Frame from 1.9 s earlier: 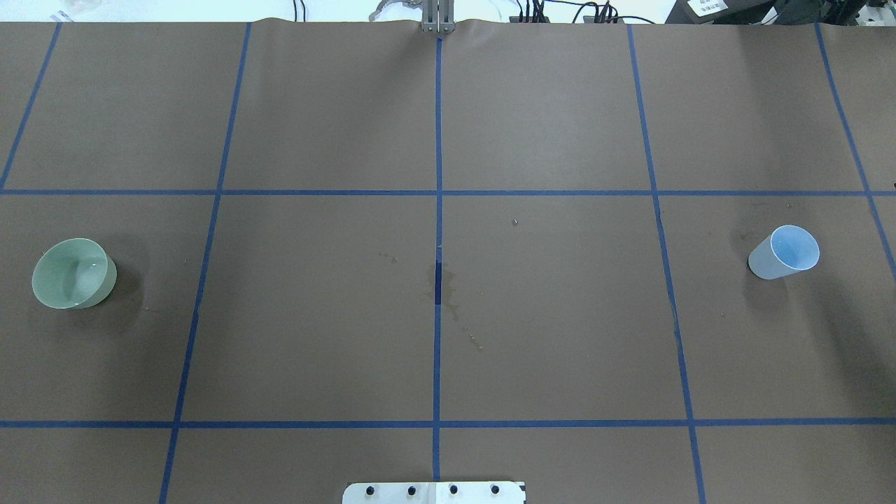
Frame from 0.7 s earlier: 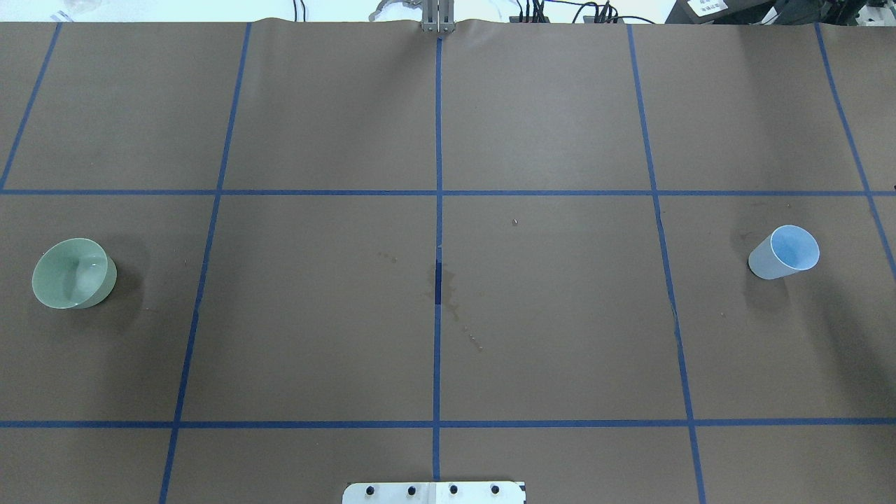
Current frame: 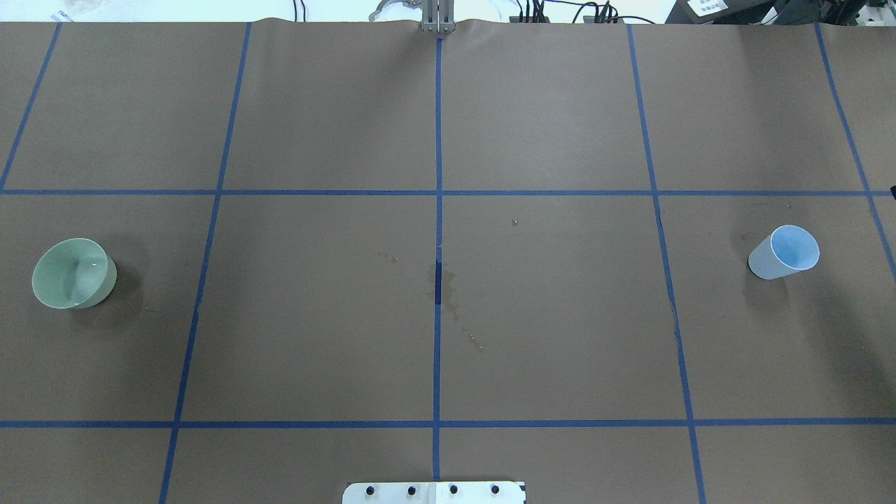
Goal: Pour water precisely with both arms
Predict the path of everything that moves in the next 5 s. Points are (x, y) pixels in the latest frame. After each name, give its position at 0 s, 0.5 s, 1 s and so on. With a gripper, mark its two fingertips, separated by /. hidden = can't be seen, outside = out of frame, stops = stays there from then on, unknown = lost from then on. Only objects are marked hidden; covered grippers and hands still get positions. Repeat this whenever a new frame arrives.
pale green bowl: (74, 274) (74, 274) (74, 274) (74, 274) (74, 274) (78, 270) (135, 244) (218, 212) (392, 251) (433, 264) (449, 269)
robot's left gripper: outside outside outside/(28, 223) (5, 245)/(50, 255) (24, 258)/(52, 264) (46, 265)/(50, 266) (102, 241)/(104, 241) (219, 211)/(220, 211) (351, 251)/(352, 251) (404, 270)/(406, 270) (414, 271)/(415, 271)

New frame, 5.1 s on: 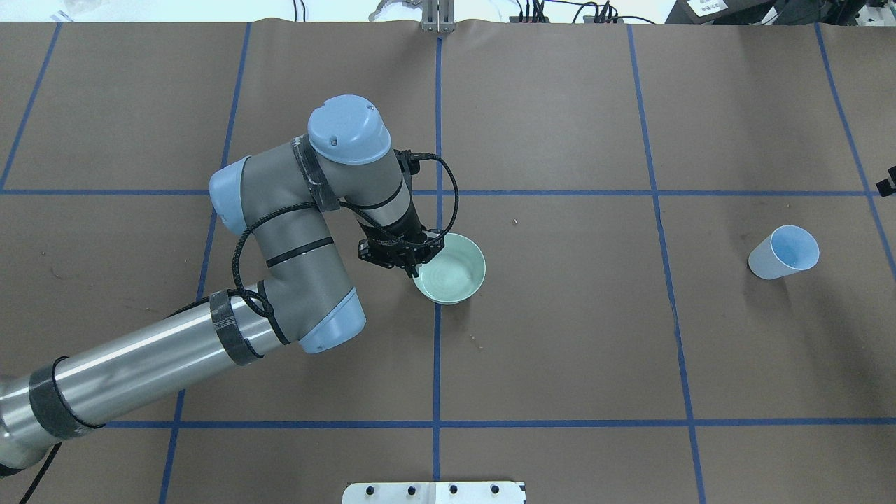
robot's left gripper: (414, 272)/(415, 271) (412, 273)/(414, 273) (399, 273)/(423, 270) (386, 264)/(435, 254) (384, 254)/(439, 241) (382, 246)/(436, 232) (379, 239)/(433, 225) stops
robot's right gripper: (884, 192)/outside (885, 194)/outside (886, 196)/outside (882, 206)/outside (876, 235)/outside (866, 249)/outside (834, 274)/(859, 251) (805, 289)/(830, 259) (811, 290)/(839, 255) (804, 290)/(831, 256) (785, 285)/(813, 252)

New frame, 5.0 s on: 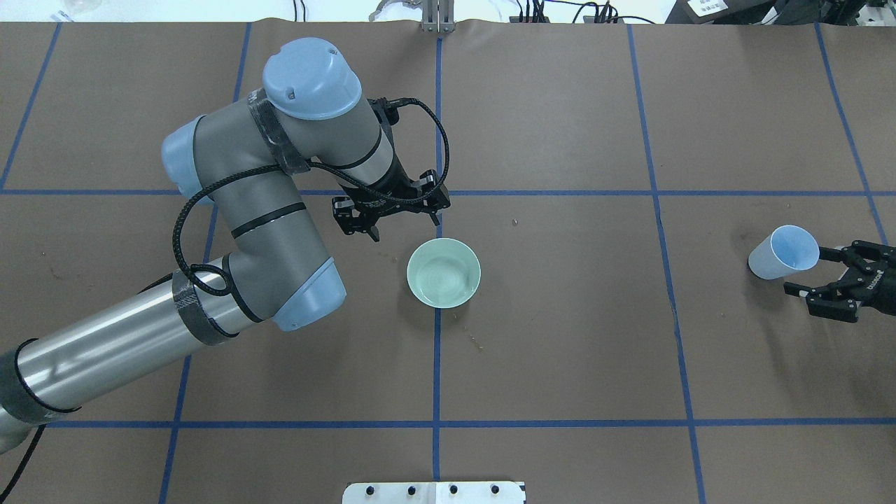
light blue cup: (784, 252) (784, 252) (784, 252) (784, 252) (784, 252) (784, 252) (784, 252) (775, 246) (756, 232) (707, 204) (613, 211)
robot's left gripper: (379, 235)/(434, 221) (372, 236)/(427, 222) (368, 237)/(423, 222) (367, 236)/(422, 222) (366, 235)/(421, 221) (366, 234)/(421, 220) (365, 234)/(420, 220) (365, 234)/(421, 219) (355, 229)/(411, 214) (315, 199)/(370, 185) (253, 158)/(307, 149)
robot's right gripper: (785, 285)/(813, 252) (783, 282)/(812, 249) (778, 285)/(807, 252) (771, 278)/(801, 246) (767, 274)/(797, 244) (763, 272)/(792, 242) (763, 270)/(791, 242) (759, 263)/(780, 241) (737, 247)/(759, 225) (688, 218)/(712, 197) (593, 221)/(622, 202)

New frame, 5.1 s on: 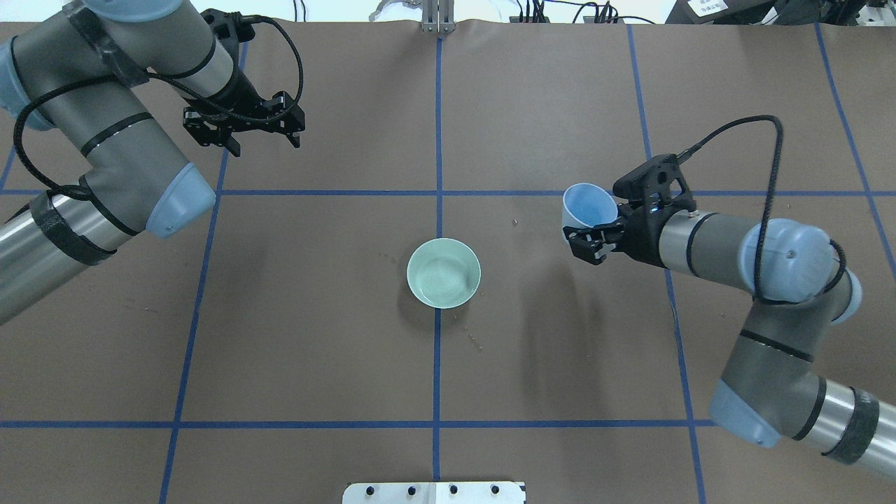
light blue cup: (589, 214) (507, 252) (489, 264) hidden hidden hidden hidden hidden hidden hidden (535, 232)
robot's left gripper: (242, 150)/(296, 143) (205, 128)/(260, 125) (189, 123)/(243, 123) (183, 129)/(237, 129) (179, 134)/(233, 134) (176, 137)/(230, 137) (172, 141)/(226, 140) (173, 141)/(227, 141) (173, 141)/(227, 141) (175, 140)/(229, 140) (195, 141)/(249, 142)
robot's right gripper: (567, 231)/(597, 211) (491, 274)/(524, 251) (480, 294)/(510, 267) (485, 302)/(512, 270) (481, 300)/(505, 267) (481, 300)/(501, 264) (490, 296)/(507, 258) (493, 292)/(509, 253) (481, 287)/(500, 249) (486, 284)/(512, 251) (516, 240)/(553, 218)

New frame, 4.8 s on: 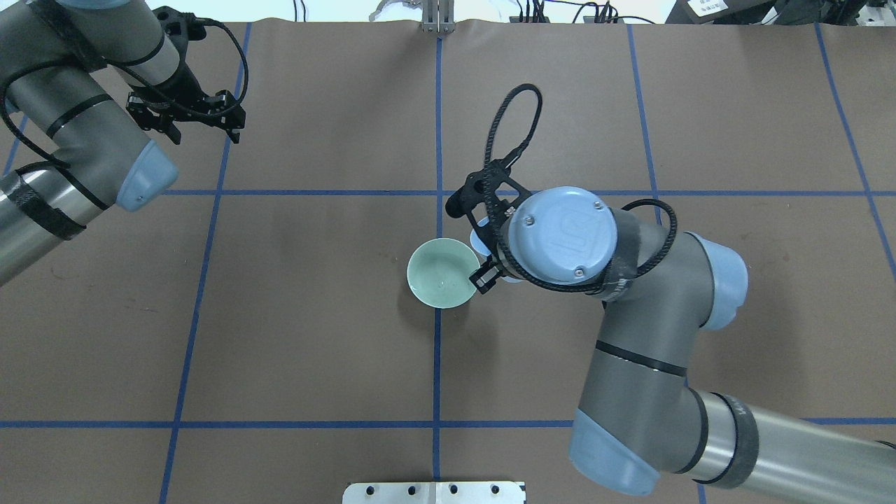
light blue cup: (501, 248) (606, 200) (727, 199) (789, 215) (812, 227) (816, 236) (820, 244) stops
robot's left gripper: (186, 139)/(240, 140) (203, 143)/(256, 143) (206, 143)/(259, 143) (210, 145)/(264, 145) (211, 146)/(264, 146) (210, 146)/(263, 145) (210, 145)/(263, 145) (210, 145)/(264, 145) (211, 144)/(265, 143) (220, 147)/(274, 144) (282, 205)/(336, 196)
robot's right gripper: (497, 258)/(532, 232) (588, 214)/(626, 199) (705, 209)/(737, 197) (775, 226)/(801, 214) (800, 243)/(825, 229) (802, 252)/(827, 234) (800, 257)/(827, 238) (805, 264)/(840, 240) (837, 285)/(870, 259) (878, 297)/outside outside

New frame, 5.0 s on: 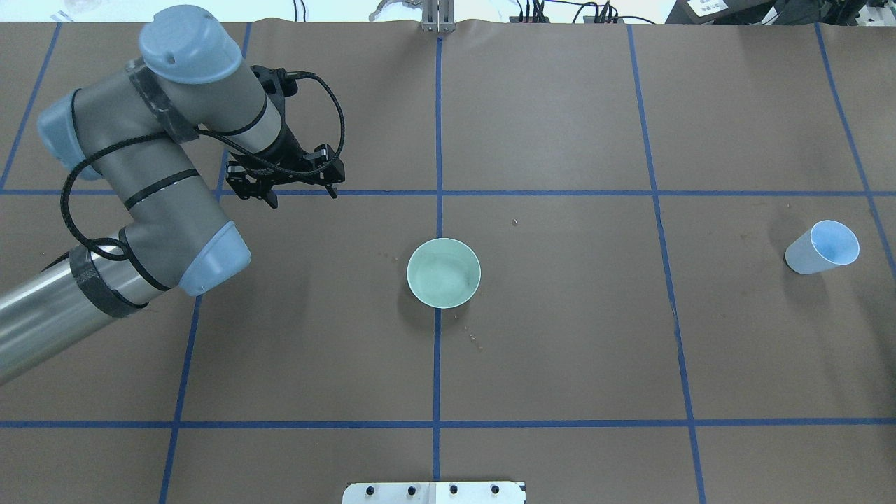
pale green bowl: (444, 273) (444, 273) (444, 273) (444, 273) (444, 273) (452, 274) (451, 259) (375, 235) (293, 211) (162, 235) (83, 258)
robot's left gripper: (279, 202)/(334, 194) (346, 282)/(401, 275) (389, 309)/(442, 306) (387, 277)/(439, 273) (390, 279)/(437, 275) (415, 278)/(421, 278) (416, 264)/(417, 263) (386, 226)/(388, 225) (265, 211)/(266, 211) (129, 230)/(130, 230) (53, 252)/(54, 252)

